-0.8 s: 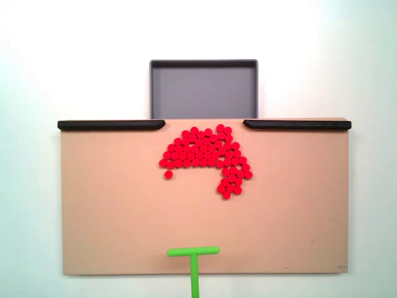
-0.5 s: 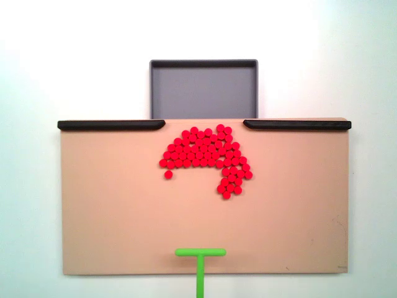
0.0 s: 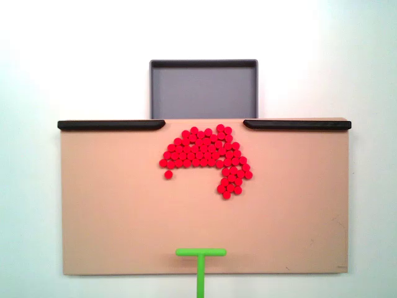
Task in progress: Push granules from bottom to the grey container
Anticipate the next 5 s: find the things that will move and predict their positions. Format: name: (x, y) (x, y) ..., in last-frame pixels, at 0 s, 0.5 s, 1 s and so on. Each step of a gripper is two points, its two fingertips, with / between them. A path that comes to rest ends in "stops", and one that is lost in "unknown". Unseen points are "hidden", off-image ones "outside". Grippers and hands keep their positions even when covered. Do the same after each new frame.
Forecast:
green T-shaped pusher: (200, 281) (200, 281) (200, 281) (202, 281) (219, 281) (243, 271) (248, 260) (239, 249) (235, 240) (235, 229) (233, 213)
black robot gripper: outside outside outside outside outside (234, 294)/(264, 296) (235, 283)/(263, 284) (227, 271)/(254, 272) (222, 261)/(250, 262) (223, 248)/(250, 250) (221, 232)/(248, 233)

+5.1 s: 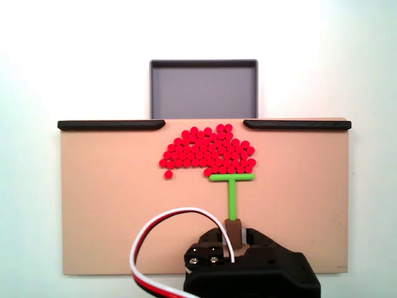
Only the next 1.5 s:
green T-shaped pusher: (233, 209) (229, 216) (226, 255) (225, 278)
black robot gripper: (220, 228)/(247, 229) (217, 237)/(244, 237) outside outside

